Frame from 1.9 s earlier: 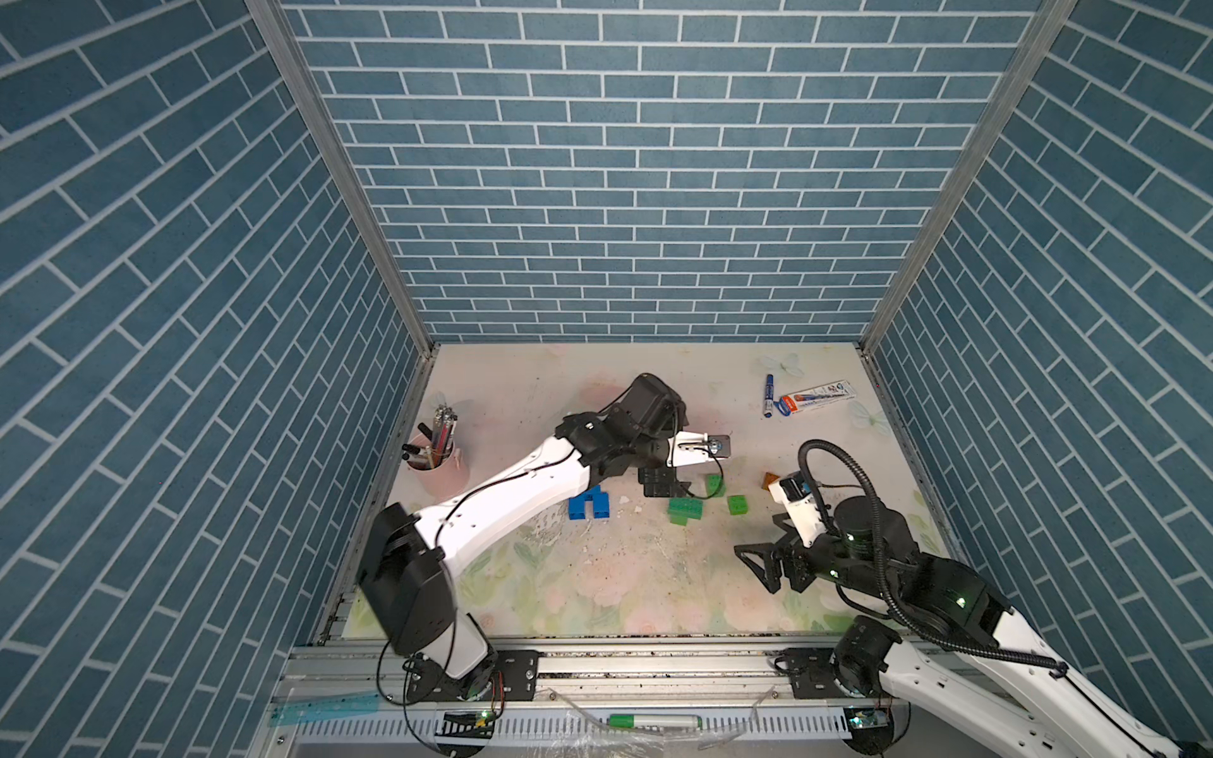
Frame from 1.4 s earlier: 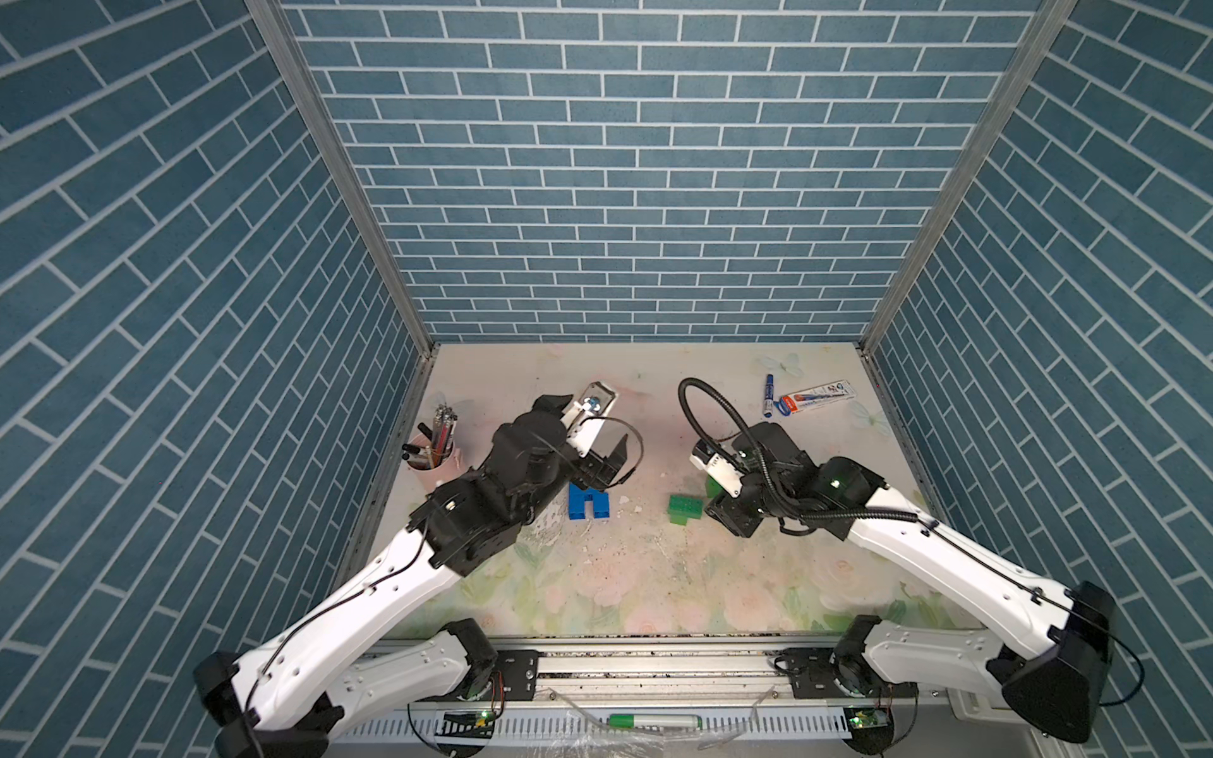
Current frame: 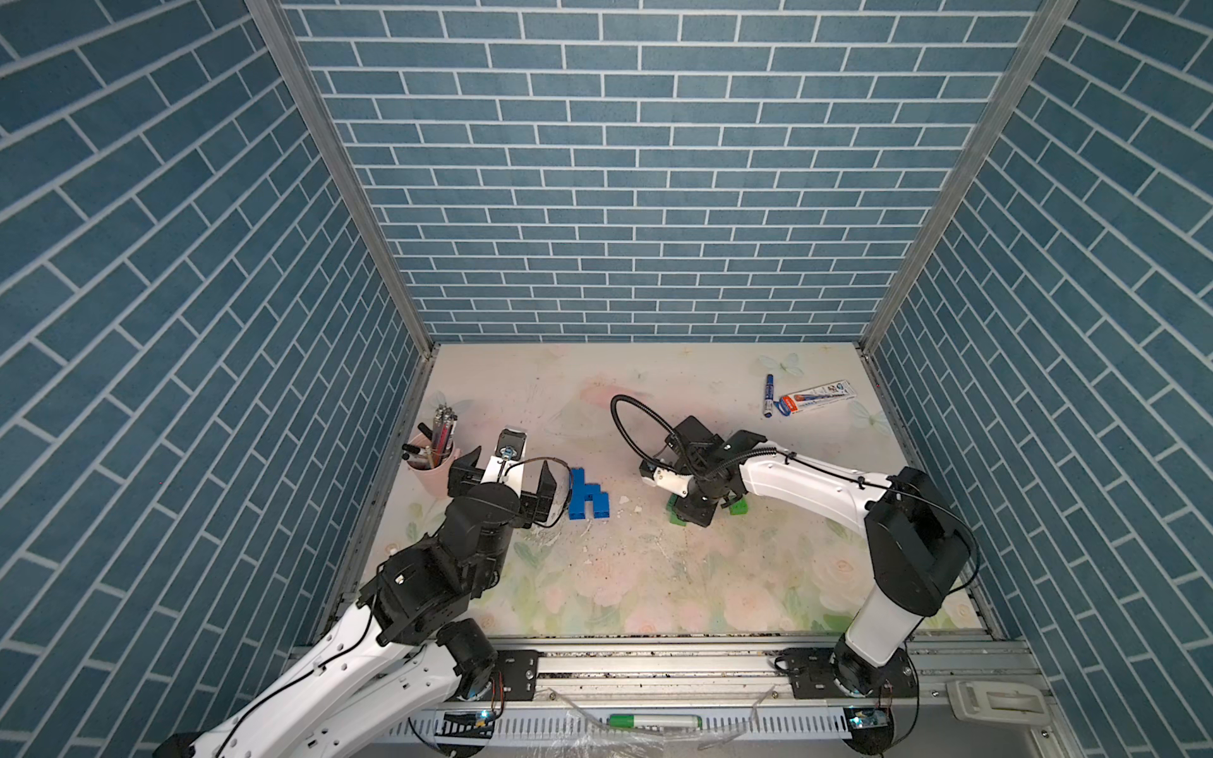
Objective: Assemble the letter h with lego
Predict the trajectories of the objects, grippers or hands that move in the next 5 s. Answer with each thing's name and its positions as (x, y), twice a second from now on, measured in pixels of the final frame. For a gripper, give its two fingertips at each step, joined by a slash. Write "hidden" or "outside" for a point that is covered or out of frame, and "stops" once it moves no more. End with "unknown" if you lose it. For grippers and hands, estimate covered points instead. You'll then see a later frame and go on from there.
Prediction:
robot's left gripper: (485, 449)/(545, 464) (486, 450)/(546, 465) (486, 450)/(545, 465) (486, 451)/(546, 465) (486, 451)/(546, 466) (503, 453)/(560, 474) (522, 457)/(574, 485) stops

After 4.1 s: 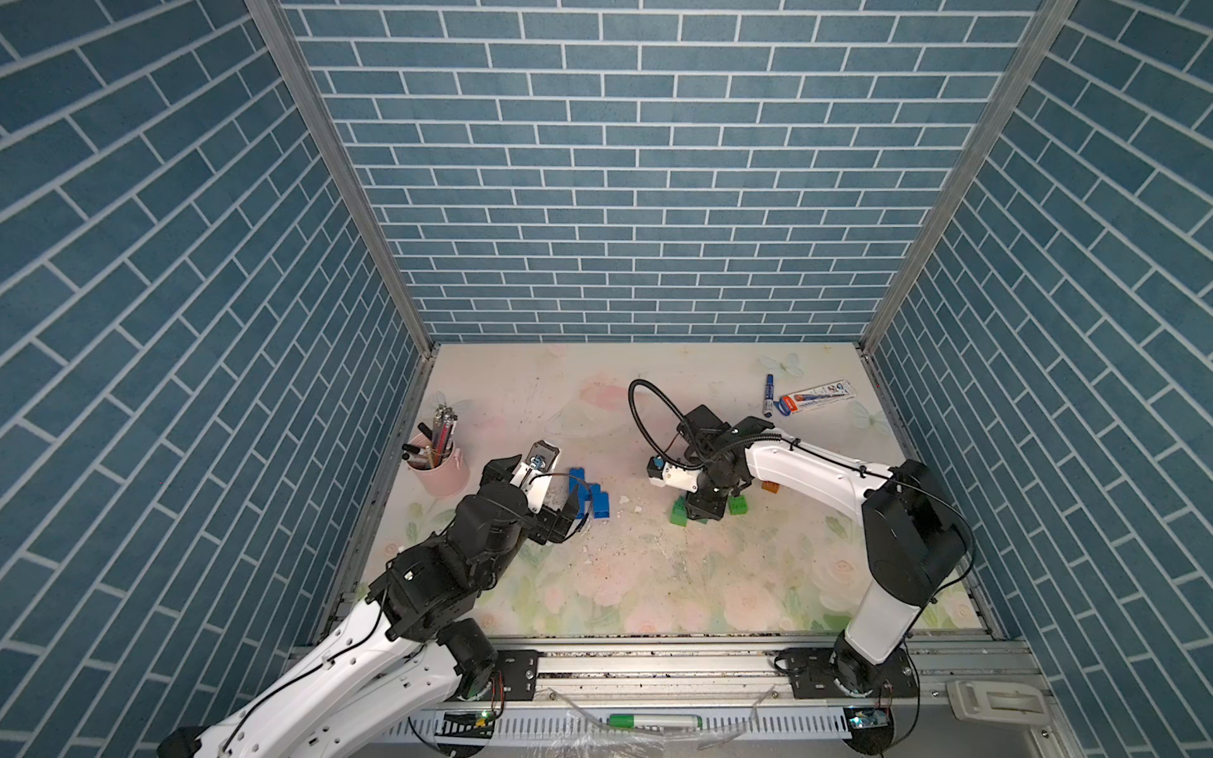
green L-shaped lego assembly: (686, 510) (686, 510) (686, 509) (686, 508) (686, 500) (695, 483) stops
robot's right gripper: (690, 517)/(694, 504) (690, 515)/(693, 501) (690, 514)/(692, 500) (690, 513)/(691, 499) (689, 508)/(690, 494) (700, 484)/(700, 471) stops

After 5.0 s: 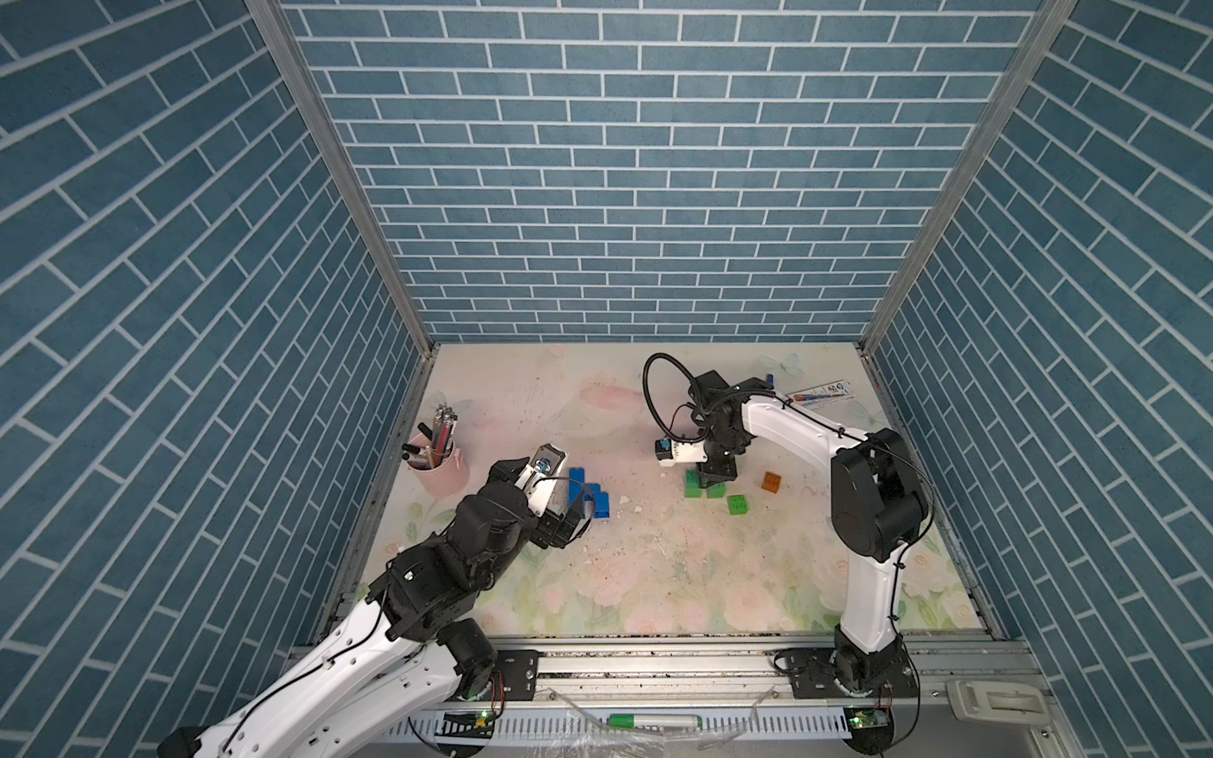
green square lego brick: (715, 485) (715, 485) (715, 487) (713, 487) (713, 488) (715, 491) (716, 495) (715, 502) (713, 507) stops
robot's right gripper: (703, 486)/(701, 473) (703, 486)/(701, 473) (701, 487)/(700, 473) (701, 487)/(700, 474) (699, 487)/(698, 473) (703, 487)/(703, 473) (702, 490)/(703, 477) (703, 501)/(703, 487) (700, 503)/(700, 489) (700, 505)/(700, 491) (693, 511)/(693, 497)

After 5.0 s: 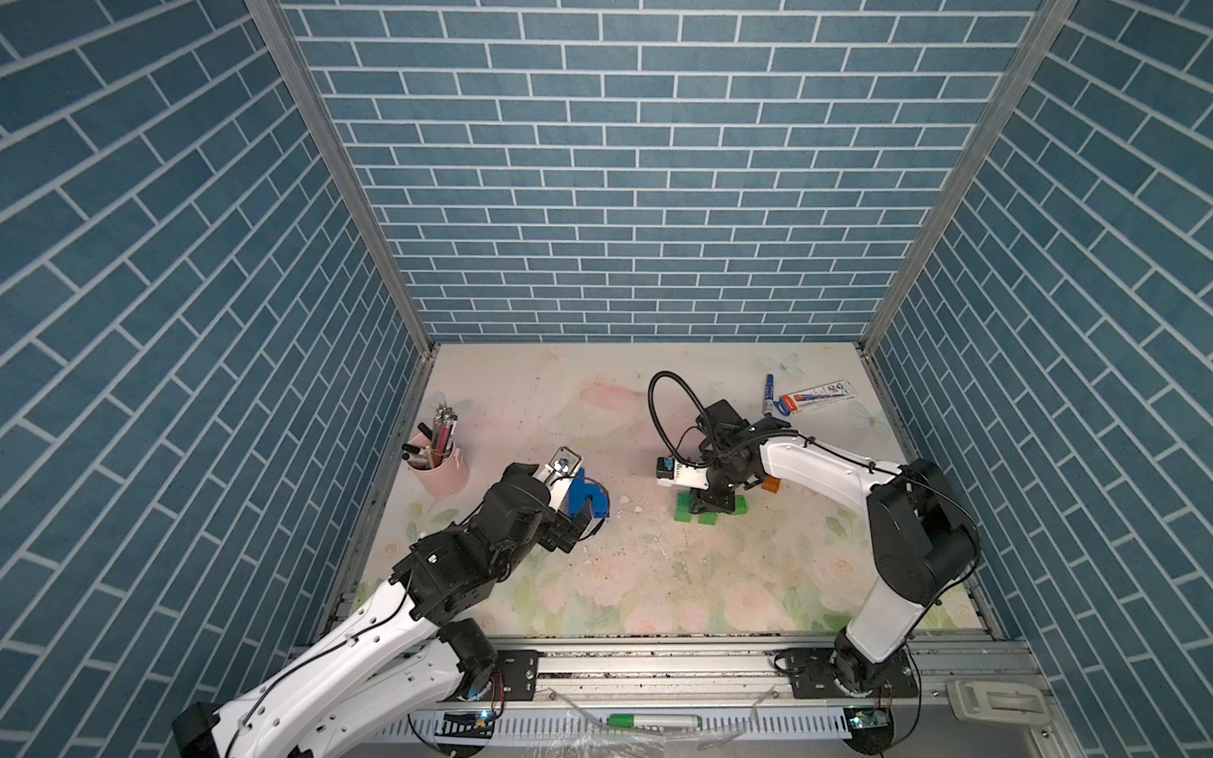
small bright green lego brick: (737, 504) (737, 504) (737, 504) (737, 504) hidden hidden hidden hidden hidden (686, 499) (682, 502)
robot's right gripper: (692, 511)/(692, 497) (688, 530)/(692, 488) (684, 457)/(719, 429) (729, 496)/(760, 494) (732, 511)/(760, 510) (730, 510)/(754, 509) (735, 504)/(750, 503) (695, 475)/(710, 477) (680, 477)/(696, 481) (679, 496)/(694, 499) (673, 497)/(689, 499)

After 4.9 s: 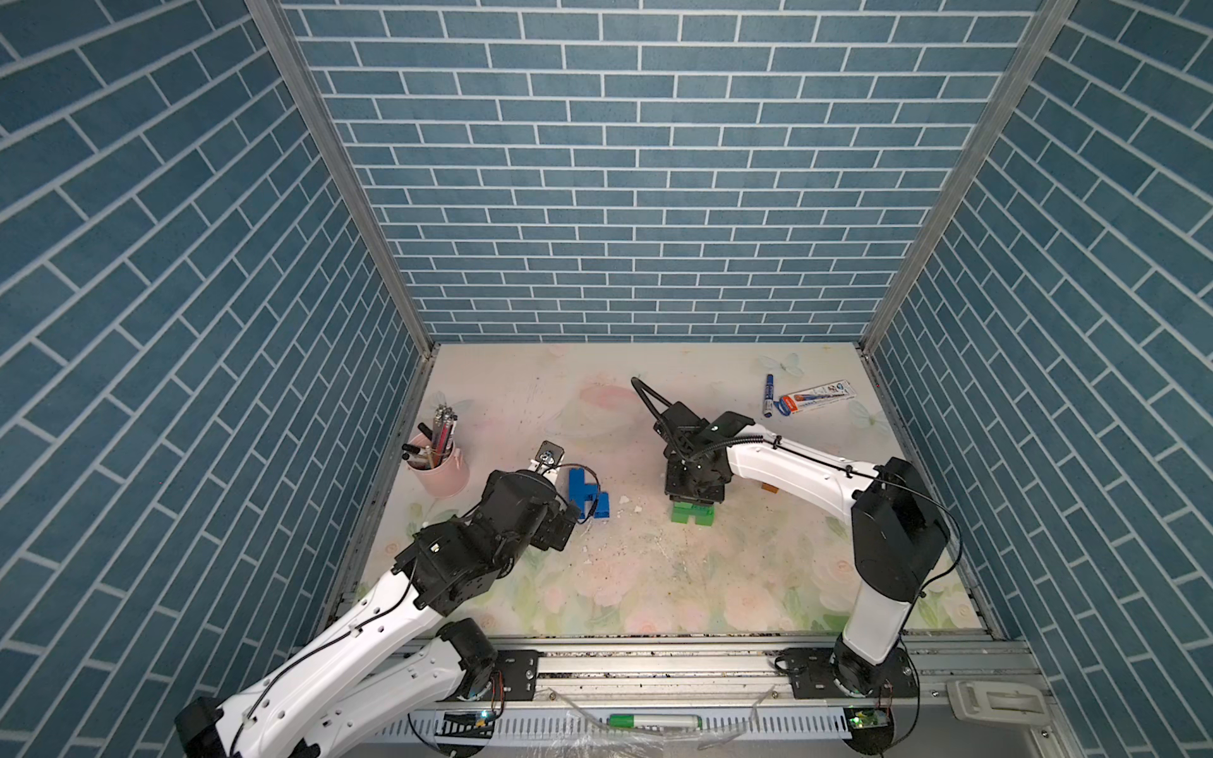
orange lego brick: (771, 481) (771, 481) (771, 481) hidden hidden (771, 481) (771, 481) (771, 481) (773, 483) (749, 470) (703, 484)
robot's right gripper: (674, 497)/(690, 500) (674, 498)/(690, 500) (675, 499)/(691, 500) (675, 499)/(691, 501) (673, 499)/(694, 500) (682, 487)/(717, 487) (765, 489)/(791, 497) (761, 478)/(785, 486) (767, 478)/(783, 482) (753, 465)/(768, 469) (683, 474)/(699, 475)

